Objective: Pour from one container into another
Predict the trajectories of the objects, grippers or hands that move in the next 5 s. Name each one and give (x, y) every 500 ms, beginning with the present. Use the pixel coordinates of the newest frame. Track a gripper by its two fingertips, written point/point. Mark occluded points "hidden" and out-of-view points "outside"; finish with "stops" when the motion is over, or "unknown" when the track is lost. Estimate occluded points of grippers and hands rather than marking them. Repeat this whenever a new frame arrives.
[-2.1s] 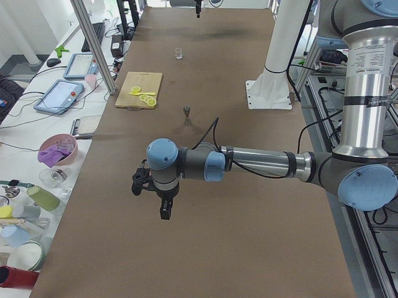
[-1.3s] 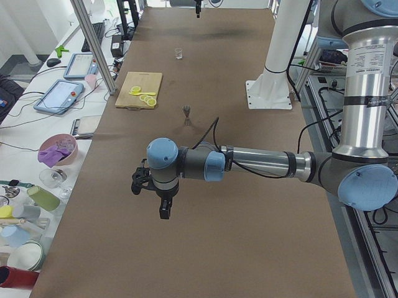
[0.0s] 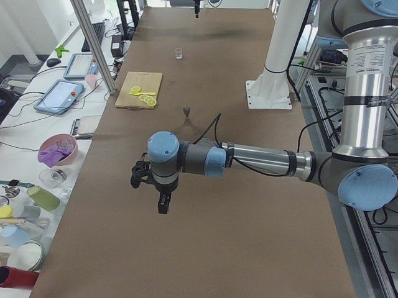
robot's left gripper: (165, 210)/(170, 188) (165, 207)/(170, 185) (163, 196)/(168, 174) (162, 184)/(166, 163) (157, 174)/(161, 153) (157, 163)/(160, 143) (160, 149)/(163, 130) (163, 139)/(166, 122) (169, 127)/(171, 111) (174, 119)/(175, 104) (184, 115)/(185, 102)
robot's right gripper: (197, 18)/(198, 12) (195, 17)/(196, 12) (195, 17)/(195, 12) (196, 17)/(195, 12) (195, 18)/(192, 13) (189, 21)/(186, 16) (187, 23)/(181, 18) (185, 27)/(176, 23) (180, 29)/(170, 26) (176, 35)/(166, 32) (178, 37)/(168, 36)

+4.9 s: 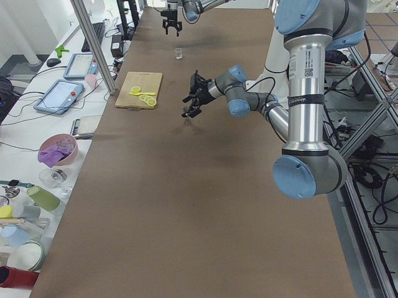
robot's left gripper: (182, 116)/(183, 103) (189, 114)/(191, 102) (192, 113)/(193, 102) (195, 115)/(196, 104) (196, 116)/(197, 104) (195, 117)/(197, 106) (193, 119)/(195, 107) (189, 120)/(190, 109) (187, 122)/(188, 111) stops
robot's right gripper: (178, 37)/(168, 35) (178, 39)/(168, 38) (178, 42)/(169, 41) (181, 43)/(171, 42) (182, 43)/(173, 42) (182, 43)/(172, 42) (184, 43)/(173, 41) (186, 48)/(176, 46) (187, 52)/(177, 50) (185, 51)/(175, 48) (184, 52)/(174, 50)

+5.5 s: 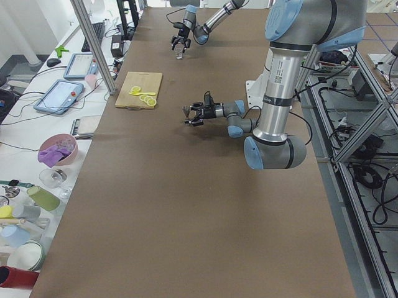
steel double jigger: (187, 115) (187, 115) (187, 115) (187, 115) (187, 115) (187, 115) (187, 115) (187, 115) (187, 114) (185, 109) (183, 102)
robot's left gripper: (184, 122)/(185, 110) (184, 122)/(185, 111) (184, 122)/(185, 111) (183, 121)/(184, 113) (183, 119)/(184, 111) (183, 119)/(184, 112) (183, 119)/(184, 112) (182, 118)/(183, 113) (182, 117)/(183, 114) (182, 116)/(183, 113) (181, 107)/(181, 104)

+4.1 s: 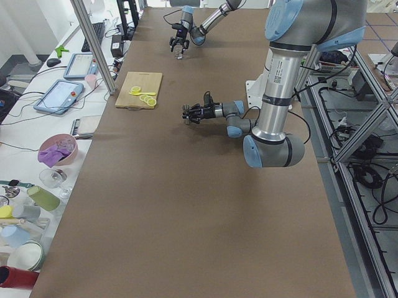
steel double jigger: (187, 114) (185, 108) (183, 101) (175, 90) (171, 78) (169, 67) (169, 62) (169, 59) (168, 57) stops
small clear glass: (178, 53) (178, 53) (177, 53) (175, 48) (173, 44) (171, 40) (173, 35) (172, 33) (172, 32) (170, 31) (167, 30)
robot's left gripper: (182, 117)/(183, 114) (182, 115)/(183, 113) (180, 106)/(181, 103) (171, 94)/(171, 92) (166, 81)/(167, 79) (165, 71)/(166, 69) (165, 64)/(166, 63) (164, 61)/(165, 60) stops
robot's right gripper: (182, 54)/(172, 52) (180, 55)/(172, 53) (179, 55)/(173, 54) (177, 52)/(171, 51) (173, 45)/(168, 44) (173, 43)/(167, 42) (175, 37)/(169, 36) (177, 35)/(171, 35) (174, 34)/(168, 34) (172, 33)/(165, 33) (169, 32)/(162, 32)

